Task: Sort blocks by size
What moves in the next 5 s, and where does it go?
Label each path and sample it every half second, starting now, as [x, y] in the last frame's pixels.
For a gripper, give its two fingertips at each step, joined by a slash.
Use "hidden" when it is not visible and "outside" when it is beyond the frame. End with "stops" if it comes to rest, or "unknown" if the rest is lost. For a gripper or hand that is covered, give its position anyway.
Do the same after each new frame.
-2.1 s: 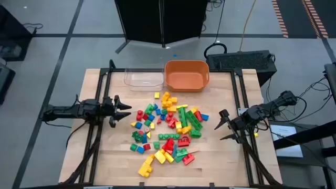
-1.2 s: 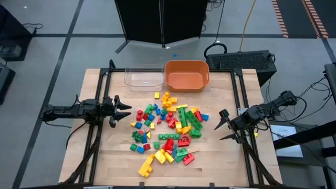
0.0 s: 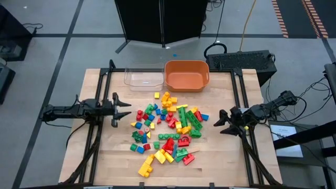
robot's left gripper: [132, 106]/[132, 113] [130, 100]/[130, 107] [118, 99]/[114, 105] [118, 91]/[115, 95] [137, 112]/[136, 119] [138, 128]/[136, 135] [141, 129]/[139, 136] [145, 127]/[145, 134] [141, 130]/[140, 138] [138, 129]/[135, 140] [139, 130]/[136, 140]
robot's right gripper: [220, 132]/[214, 125] [218, 111]/[215, 105] [220, 106]/[217, 102] [220, 106]/[217, 101] [220, 107]/[217, 102] [217, 109]/[215, 104] [215, 111]/[214, 105] stops

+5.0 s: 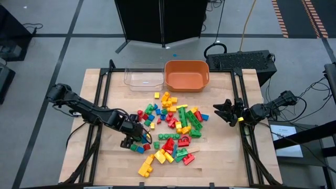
small red block: [159, 121] [159, 121] [159, 121] [154, 110] [146, 97] stops
small yellow block: [152, 125] [152, 125] [152, 125] [159, 123] [163, 124] stops
robot's left gripper: [139, 130]/[136, 140] [139, 130]/[136, 141] [138, 131]/[136, 138] [138, 135]/[138, 136] [140, 135]/[140, 136] [140, 133]/[140, 133] [145, 91]/[145, 91] [140, 74]/[140, 74] [136, 80]/[139, 86] [126, 102]/[128, 108] [125, 104]/[131, 111]

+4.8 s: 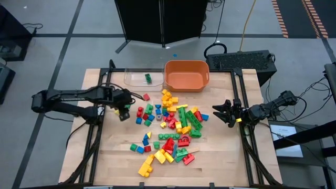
robot's left gripper: [127, 105]/[129, 111] [122, 102]/[130, 109] [121, 101]/[131, 106] [122, 103]/[132, 107] [123, 105]/[130, 108] [132, 105]/[138, 108] [135, 104]/[136, 110] [134, 105]/[134, 111] stops

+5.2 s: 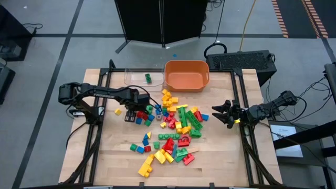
small green brick: hidden [133, 107] [133, 107] [134, 107] hidden hidden [134, 107] [134, 108] [135, 108] [138, 97] [144, 78]
robot's left gripper: [135, 106]/[133, 113] [143, 98]/[143, 107] [146, 96]/[147, 105] [135, 101]/[135, 110] [135, 103]/[133, 112] [135, 103]/[133, 112] [136, 101]/[134, 110] [135, 106]/[132, 114] [133, 108]/[132, 112] [136, 101]/[136, 105] [140, 72]/[142, 76]

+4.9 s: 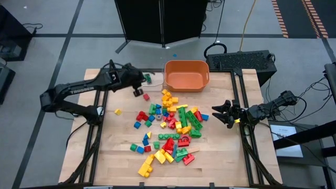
robot's left gripper: [141, 75]/[143, 79] [137, 66]/[141, 71] [143, 72]/[147, 81] [149, 97]/[147, 106] [148, 99]/[144, 106] [149, 96]/[144, 102] [148, 95]/[143, 101] [149, 96]/[143, 101] [148, 94]/[143, 99] [147, 97]/[145, 99] [148, 102]/[147, 103]

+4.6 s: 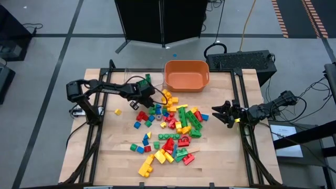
small red block: hidden hidden hidden [149, 100] [148, 100] hidden hidden hidden hidden hidden [142, 80]
robot's left gripper: [147, 97]/[145, 99] [147, 104]/[147, 104] [151, 96]/[150, 99] [150, 98]/[149, 106] [149, 98]/[148, 106] [148, 98]/[147, 105] [147, 101]/[147, 105] [146, 100]/[146, 103] [142, 71]/[144, 75] [138, 71]/[141, 75] [133, 78]/[139, 86]

